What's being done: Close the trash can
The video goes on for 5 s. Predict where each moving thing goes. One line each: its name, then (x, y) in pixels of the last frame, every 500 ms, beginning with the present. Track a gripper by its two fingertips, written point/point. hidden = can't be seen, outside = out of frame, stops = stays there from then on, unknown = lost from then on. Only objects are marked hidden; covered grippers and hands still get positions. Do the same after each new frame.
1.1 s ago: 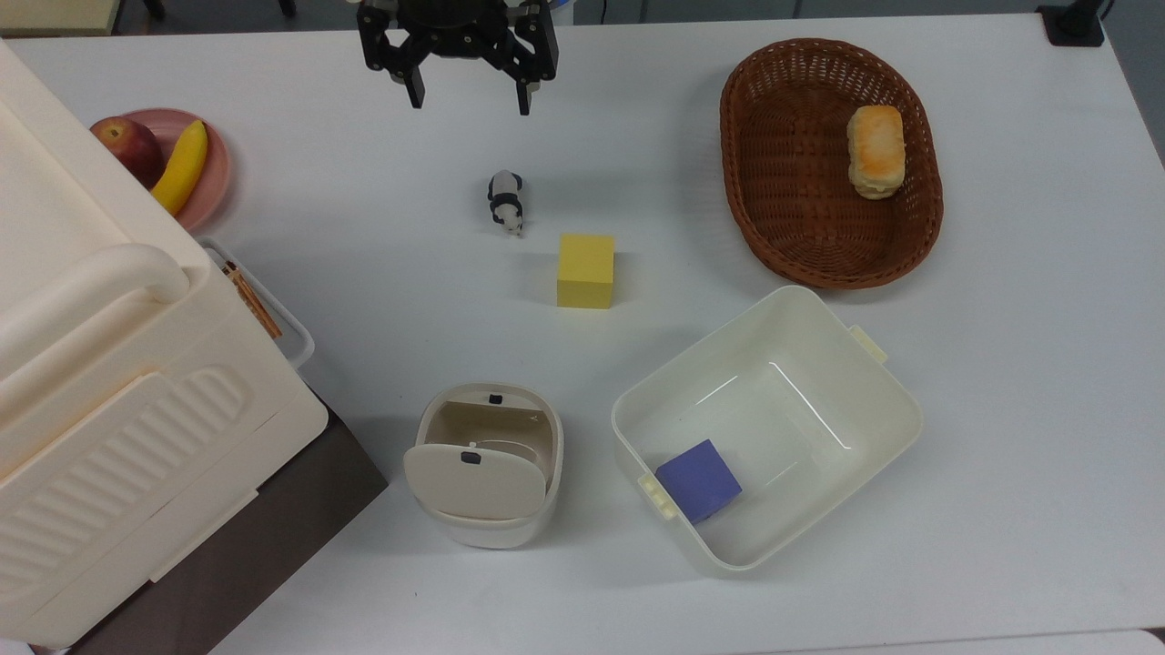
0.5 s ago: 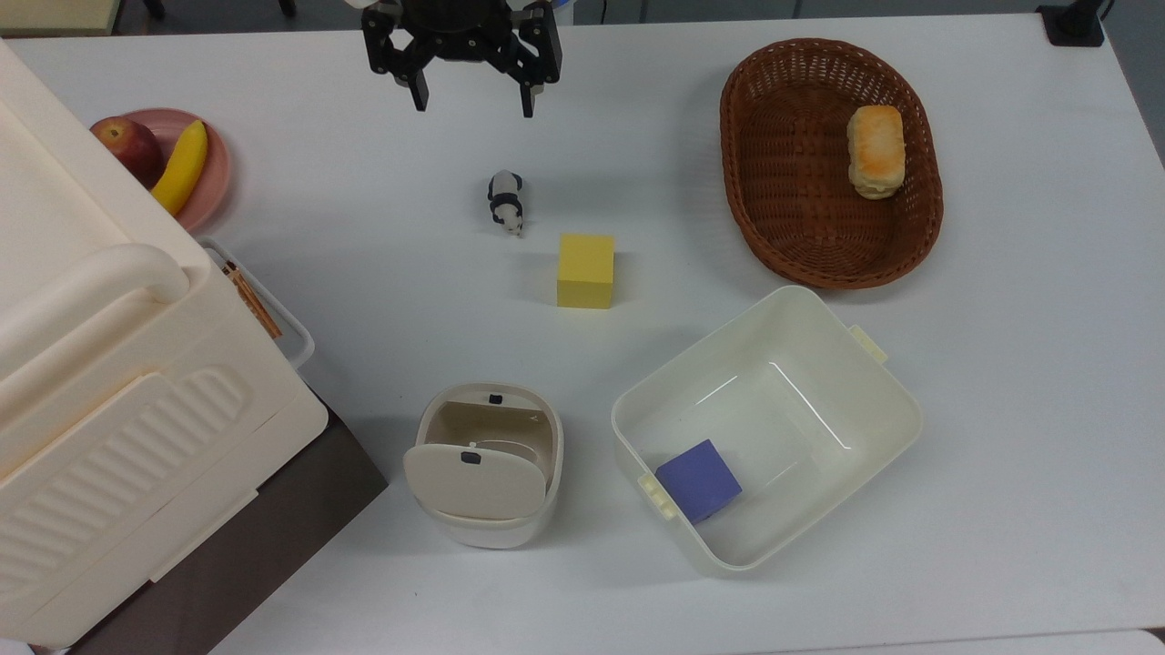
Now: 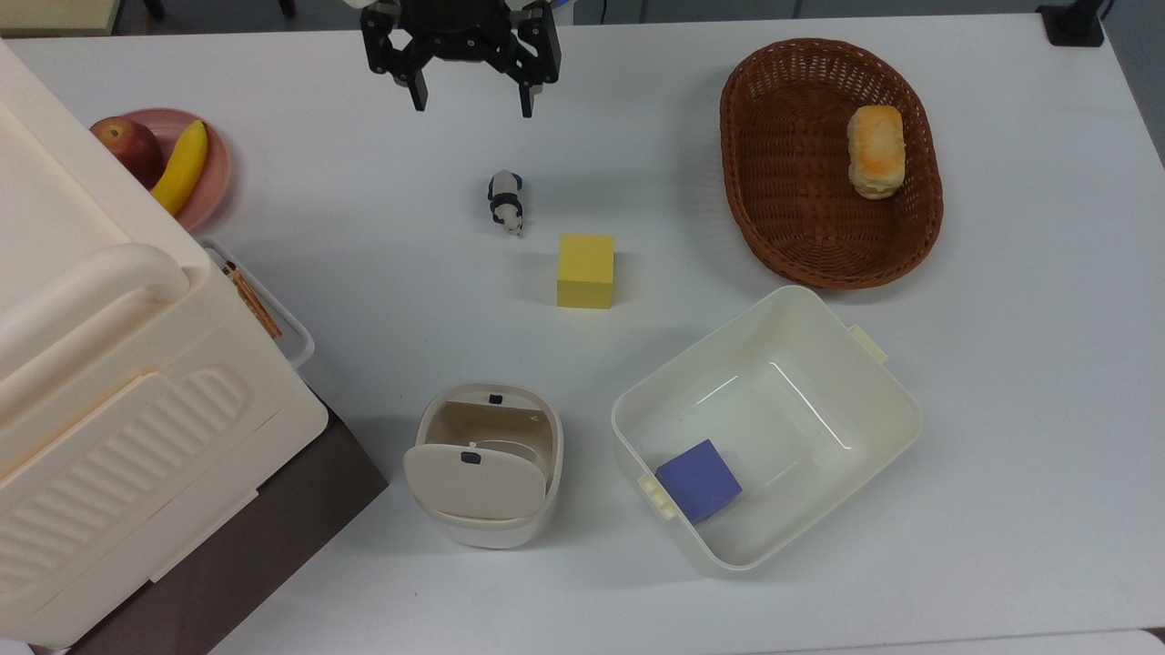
gripper: (428, 106)/(525, 112) (427, 106)/(524, 112) (429, 107)/(526, 113) (442, 126)/(536, 132) (462, 193)/(511, 196) (500, 253)/(522, 253) (501, 333)/(528, 333) (479, 400)/(509, 402) (441, 439)/(470, 441) (450, 456)/(451, 456) (452, 463)/(454, 463)

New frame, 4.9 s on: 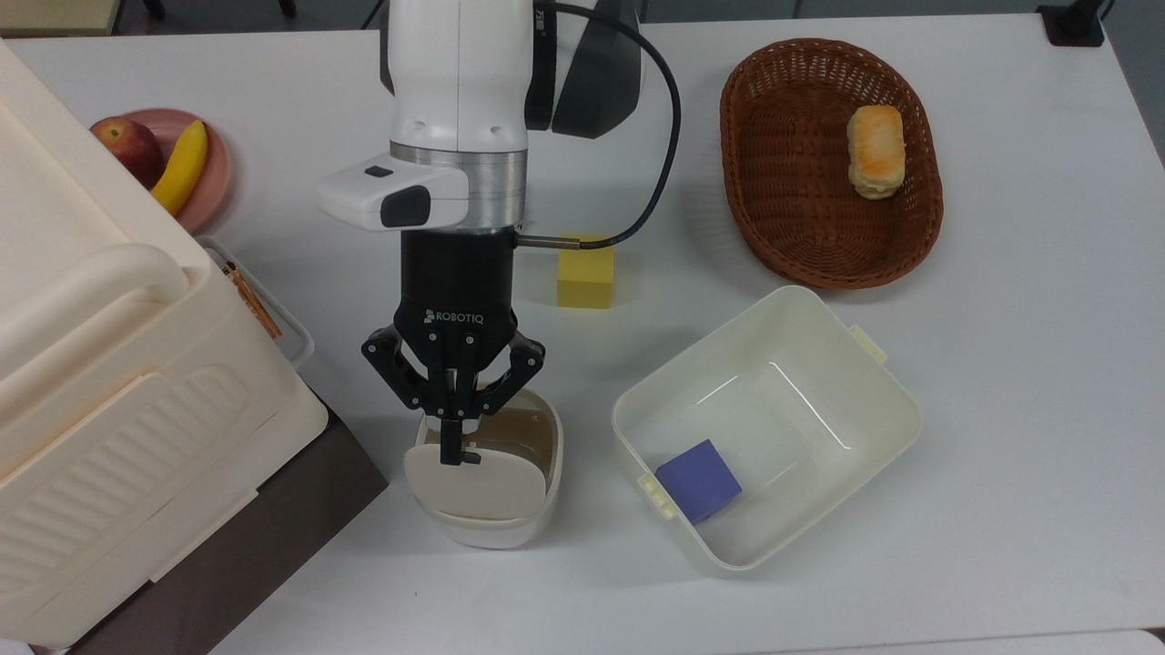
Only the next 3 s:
beige trash can lid: (475, 482) (478, 469) (486, 451) stops
gripper: (452, 461)/(453, 461) (455, 462)/(456, 463) (461, 430)/(462, 430) (465, 428)/(466, 428) (465, 434)/(466, 434) (485, 332)/(490, 333) (460, 162)/(541, 168)

